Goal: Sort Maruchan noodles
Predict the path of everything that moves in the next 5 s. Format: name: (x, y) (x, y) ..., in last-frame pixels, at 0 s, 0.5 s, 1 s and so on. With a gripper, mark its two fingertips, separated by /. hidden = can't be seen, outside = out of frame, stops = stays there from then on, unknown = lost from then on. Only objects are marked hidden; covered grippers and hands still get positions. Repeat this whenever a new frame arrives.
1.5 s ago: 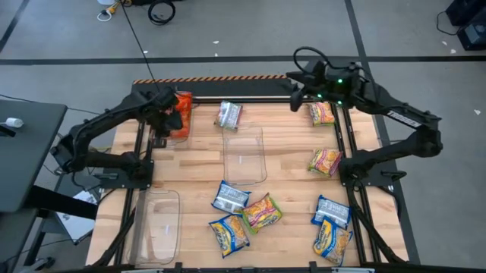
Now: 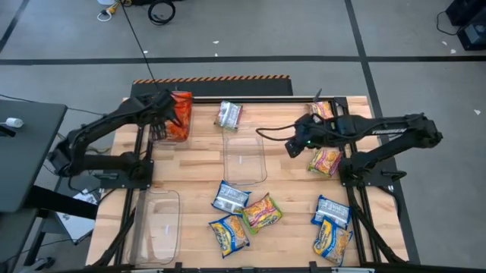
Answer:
green and pink Maruchan noodle packet: (325, 162) (318, 168) (312, 175) (308, 179) (310, 179) (317, 179) (319, 178) (318, 182) (318, 184) (315, 178) (308, 157)
robot's left gripper: (157, 112)/(160, 122) (172, 129)/(176, 134) (173, 124)/(176, 130) (174, 126)/(176, 131) (174, 126)/(177, 131) (174, 124)/(176, 129) (174, 123)/(177, 127) (173, 121)/(176, 125) stops
robot's right gripper: (289, 142)/(298, 135) (309, 158)/(317, 150) (314, 179)/(323, 177) (291, 167)/(296, 160) (308, 171)/(312, 163) (313, 165)/(317, 158) (320, 161)/(325, 156) (315, 173)/(318, 169) (314, 174)/(316, 168) (315, 180)/(316, 177) (307, 155)/(307, 154)

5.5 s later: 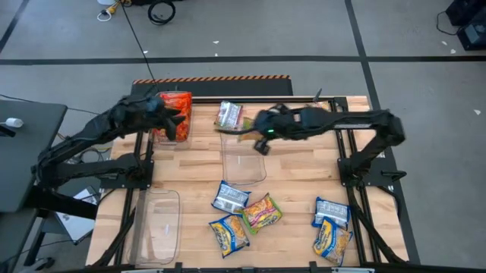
green and pink Maruchan noodle packet: (251, 129) (241, 137) stops
green and pink Maruchan noodle packet: (321, 113) (321, 113) (321, 113) (321, 113) (321, 113) (321, 113) (314, 112) (284, 114) (253, 139) (241, 150) (243, 149)
robot's left gripper: (182, 112)/(187, 117) (157, 112)/(164, 118) (153, 113)/(159, 119) (153, 127)/(159, 131) (174, 124)/(179, 129) (178, 119)/(183, 125) (176, 118)/(181, 124) (170, 111)/(175, 117) (168, 110)/(174, 116) (171, 116)/(176, 122) (171, 116)/(176, 122)
robot's right gripper: (258, 127)/(258, 127) (242, 132)/(242, 132) (242, 133)/(244, 129) (277, 108)/(287, 101) (312, 111)/(321, 106) (308, 114)/(315, 111) (312, 105)/(312, 105) (287, 103)/(287, 103) (256, 138)/(256, 138) (243, 141)/(243, 142) (244, 136)/(244, 136)

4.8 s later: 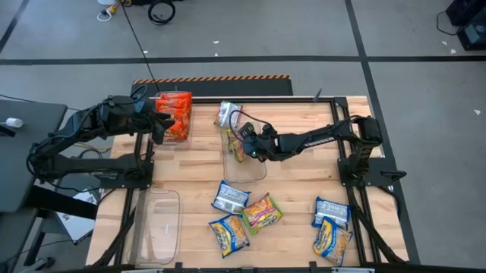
green and pink Maruchan noodle packet: (261, 213) (261, 213) (261, 213) (261, 213) (261, 213) (260, 213) (260, 209) (261, 203) (263, 197) (255, 178) (243, 156)
robot's left gripper: (171, 116)/(176, 122) (171, 116)/(176, 122) (170, 117)/(175, 122) (178, 129)/(181, 135) (190, 156)/(190, 164) (185, 173)/(185, 181) (186, 174)/(186, 181) (188, 171)/(188, 179) (188, 171)/(188, 179) (189, 163)/(190, 171) (182, 144)/(186, 151)
robot's right gripper: (245, 137)/(245, 137) (241, 130)/(244, 133) (236, 128)/(239, 124) (253, 175)/(251, 169) (269, 228)/(275, 226) (268, 221)/(277, 223) (263, 221)/(271, 224) (270, 208)/(272, 209) (288, 199)/(288, 199) (260, 159)/(260, 159) (248, 148)/(248, 148)

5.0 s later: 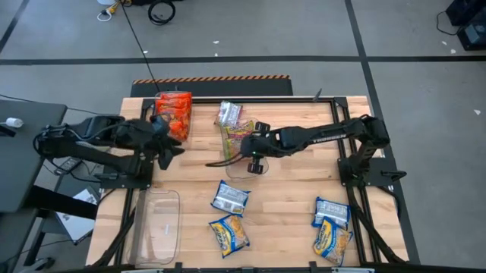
green and pink Maruchan noodle packet: (240, 133) (240, 133) (240, 133) (240, 133) (240, 133) (243, 140) (245, 146) stops
green and pink Maruchan noodle packet: (242, 150) (242, 150) (242, 150) (242, 150) (242, 150) (244, 157) (245, 162) stops
green and pink Maruchan noodle packet: (243, 156) (245, 162) (245, 164) (245, 165) (245, 165) (245, 173) (245, 178) stops
green Maruchan noodle packet with white back: (229, 115) (229, 115) (229, 115) (229, 115) (229, 115) (229, 115) (229, 116) (230, 115) (233, 113) (234, 111) (247, 133)
clear plastic tray: (244, 149) (244, 149) (244, 149) (244, 149) (244, 149) (245, 157) (245, 162) stops
robot's left gripper: (182, 144)/(186, 151) (184, 128)/(190, 135) (199, 112)/(207, 120) (193, 100)/(202, 105) (186, 103)/(195, 106) (180, 111)/(187, 116) (167, 108)/(174, 114) (167, 107)/(174, 113) (168, 103)/(174, 109) (168, 104)/(174, 111) (171, 109)/(176, 118)
robot's right gripper: (248, 148)/(248, 148) (248, 150)/(248, 150) (249, 151)/(249, 148) (249, 102)/(251, 94) (239, 108)/(243, 105) (251, 131)/(256, 126) (233, 112)/(240, 110) (233, 117)/(240, 118) (242, 116)/(243, 116) (242, 93)/(242, 93) (250, 124)/(250, 124)

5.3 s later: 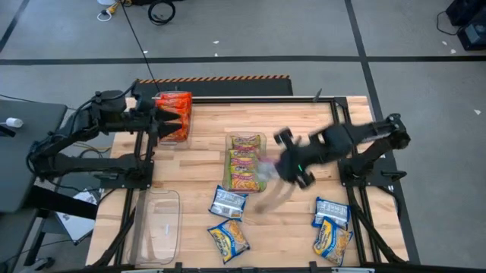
green Maruchan noodle packet with white back: (270, 169) (297, 210) (292, 205) (277, 213) (268, 223) (281, 233) (287, 237) (285, 238) (276, 226) (262, 191) (250, 178)
robot's left gripper: (182, 117)/(184, 126) (205, 131)/(208, 141) (219, 144)/(222, 154) (222, 145)/(225, 157) (221, 147)/(224, 158) (221, 150)/(223, 161) (220, 151)/(223, 161) (220, 153)/(223, 163) (216, 154)/(219, 165) (214, 156)/(217, 167) (204, 150)/(206, 161)
robot's right gripper: (278, 163)/(278, 163) (306, 208)/(306, 208) (305, 207)/(305, 207) (289, 225)/(289, 225) (263, 221)/(263, 221) (294, 233)/(292, 232) (312, 237)/(312, 226) (294, 237)/(300, 232) (284, 231)/(284, 230) (280, 208)/(280, 207) (257, 164)/(257, 164)

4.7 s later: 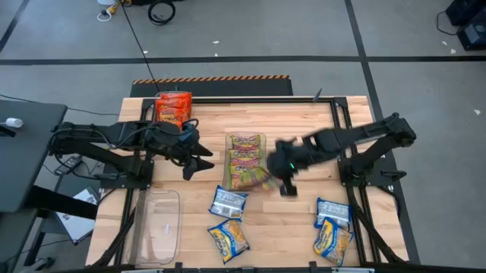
green and pink Maruchan noodle packet: (245, 146) (245, 146) (246, 148) (247, 149) (247, 149) (247, 149) (247, 149) (247, 149) (247, 149) (245, 144) (241, 136)
green and pink Maruchan noodle packet: (245, 162) (245, 162) (245, 164) (245, 165) (245, 165) (245, 165) (245, 165) (245, 165) (245, 165) (244, 159) (242, 152)
green and pink Maruchan noodle packet: (245, 178) (245, 178) (245, 179) (245, 180) (245, 180) (245, 180) (245, 180) (245, 180) (245, 180) (245, 174) (245, 166)
green Maruchan noodle packet with white back: (256, 177) (246, 179) (245, 183) (245, 184) (245, 184) (245, 184) (245, 184) (245, 185) (245, 185) (245, 180) (245, 171)
clear plastic tray: (245, 162) (245, 162) (246, 165) (246, 166) (246, 166) (246, 166) (246, 166) (246, 166) (246, 166) (245, 161) (244, 152)
robot's left gripper: (212, 155)/(214, 166) (200, 146)/(202, 156) (199, 134)/(202, 144) (199, 135)/(201, 146) (200, 135)/(201, 146) (200, 134)/(201, 146) (200, 131)/(203, 142) (209, 169)/(209, 183) (208, 212)/(210, 225) (219, 218)/(220, 232) (226, 207)/(223, 220)
robot's right gripper: (270, 177)/(270, 177) (256, 174)/(256, 174) (244, 186)/(244, 183) (241, 160)/(242, 153) (245, 181)/(245, 175) (246, 169)/(246, 169) (243, 169)/(243, 168) (250, 172)/(250, 166) (257, 217)/(256, 210) (254, 193)/(255, 186) (259, 203)/(261, 196)

